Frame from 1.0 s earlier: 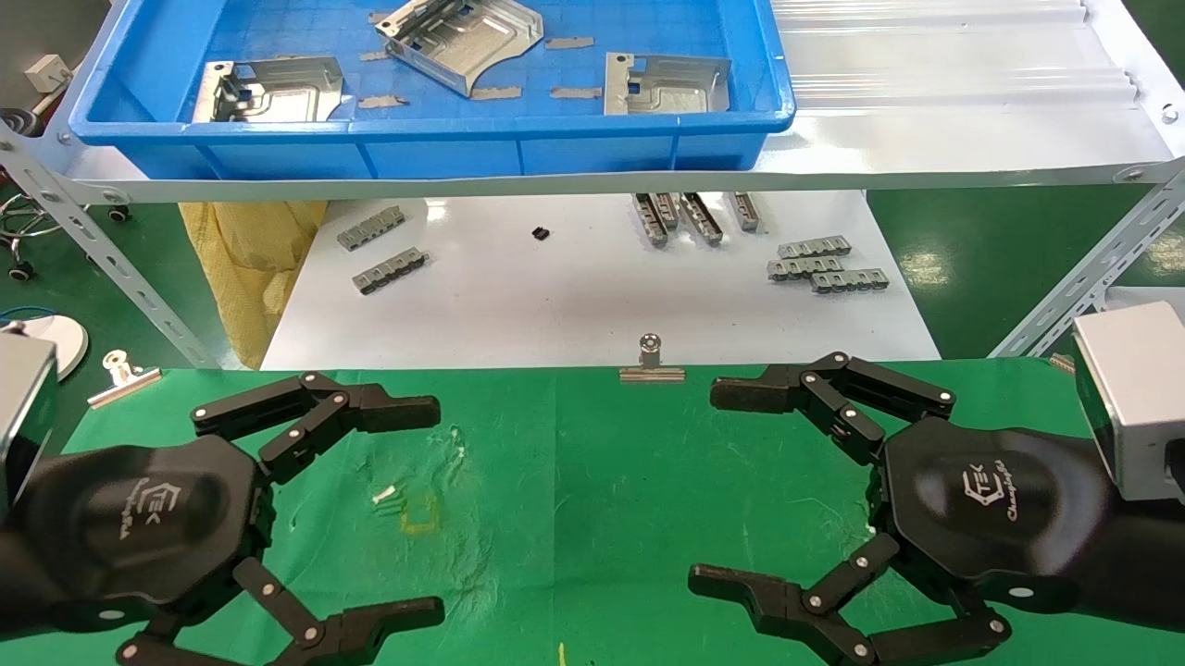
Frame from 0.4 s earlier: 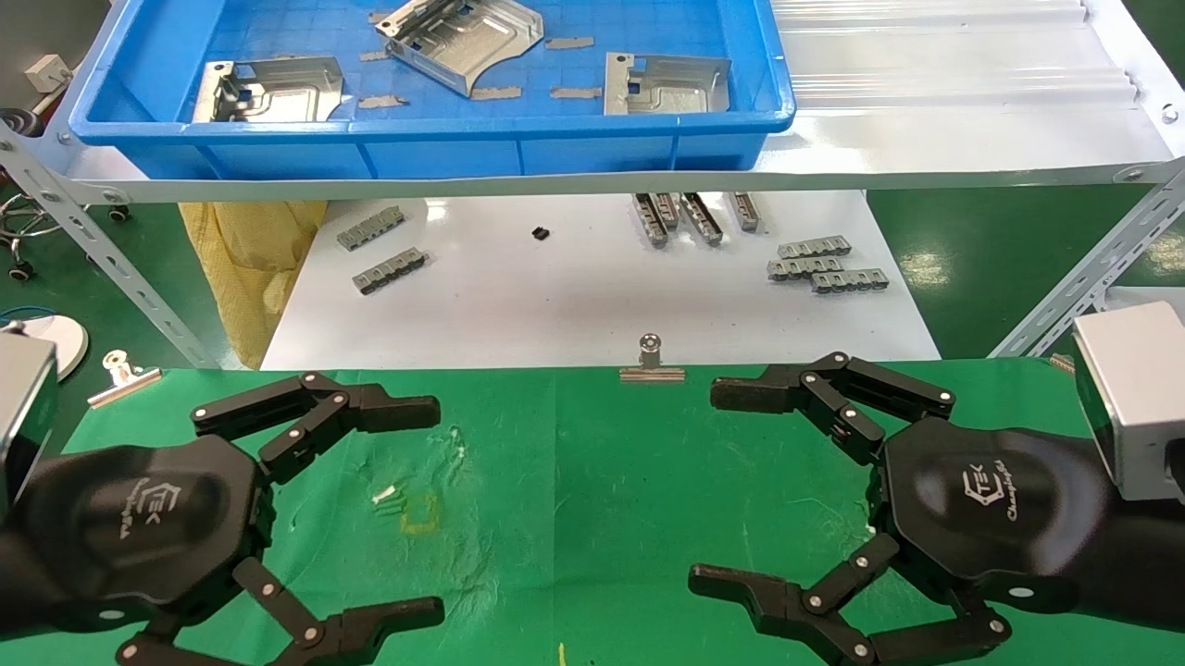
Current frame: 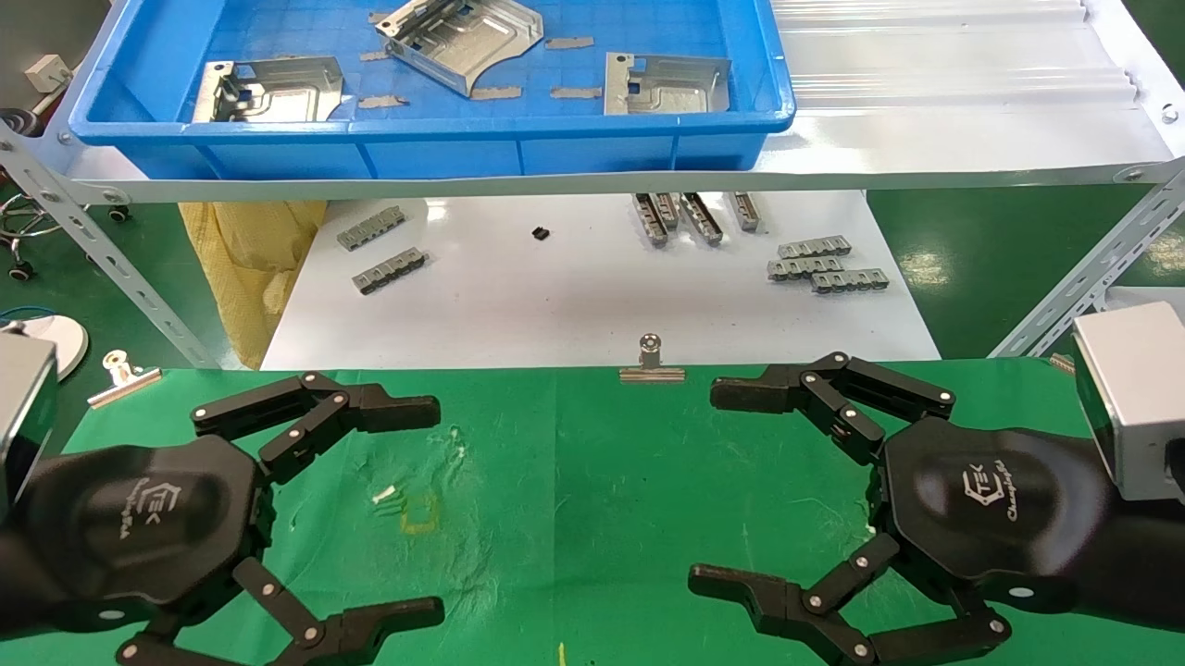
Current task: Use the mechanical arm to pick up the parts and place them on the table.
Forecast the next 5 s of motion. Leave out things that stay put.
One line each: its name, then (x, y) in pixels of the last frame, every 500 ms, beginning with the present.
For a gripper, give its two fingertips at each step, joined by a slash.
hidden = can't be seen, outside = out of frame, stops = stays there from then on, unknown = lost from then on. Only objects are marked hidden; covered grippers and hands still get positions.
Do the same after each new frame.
stamped metal plate: (461, 37) (461, 37) (461, 37) (461, 37) (461, 37) (461, 37) (461, 37) (461, 37) (461, 36) (464, 25) (481, 13)
robot's left gripper: (433, 583)/(430, 423) (433, 583)/(430, 423) (433, 583)/(430, 423) (433, 584)/(430, 423) (438, 390)/(415, 262) (482, 19)/outside outside (451, 15)/outside (446, 0)/outside outside outside
robot's right gripper: (701, 581)/(710, 391) (693, 568)/(703, 398) (676, 530)/(684, 422) (669, 489)/(672, 455) (669, 476)/(670, 467) (669, 476)/(670, 467) (669, 476)/(670, 467) (669, 476)/(670, 467) (669, 476)/(670, 467) (669, 494)/(673, 450) (678, 536)/(687, 418)

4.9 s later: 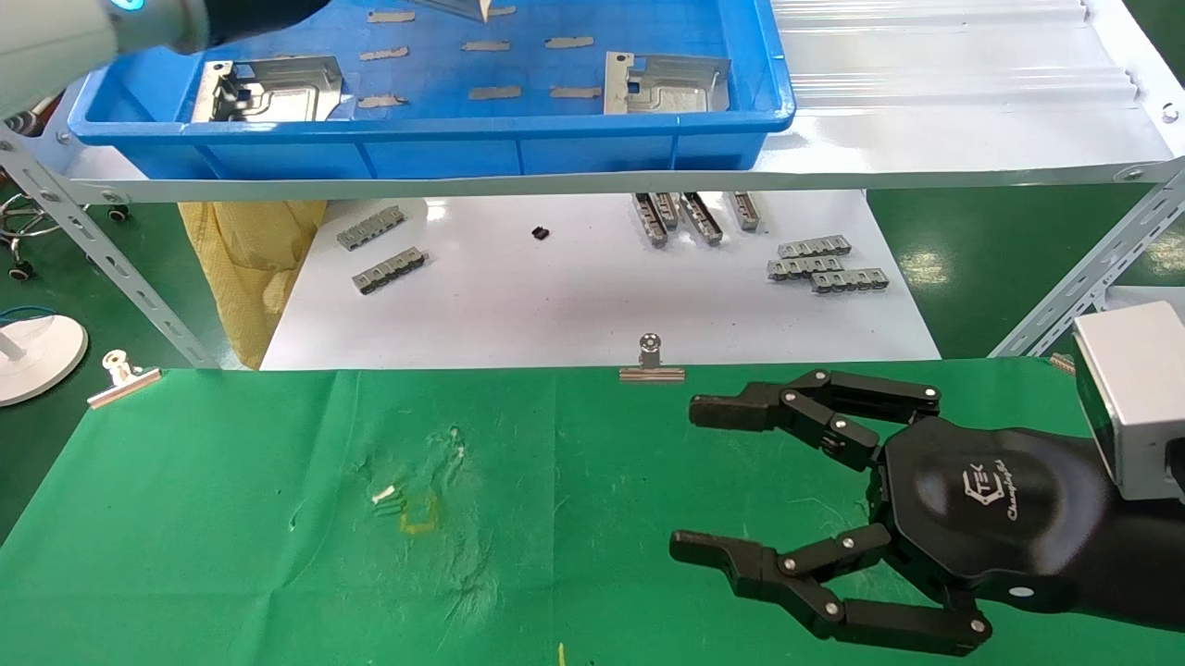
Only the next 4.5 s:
stamped metal plate: (470, 0) (524, 65) (438, 316) (415, 491) stops
robot's left gripper: outside (481, 11)/outside (432, 304)/(430, 290) (420, 438)/(421, 426) (427, 443)/(428, 425) (440, 461)/(435, 416) (436, 469)/(424, 395) (435, 450)/(415, 364) (432, 444)/(411, 348) (431, 480)/(415, 363)
robot's right gripper: (676, 528)/(683, 424) (693, 567)/(703, 398) (701, 581)/(710, 391) stops

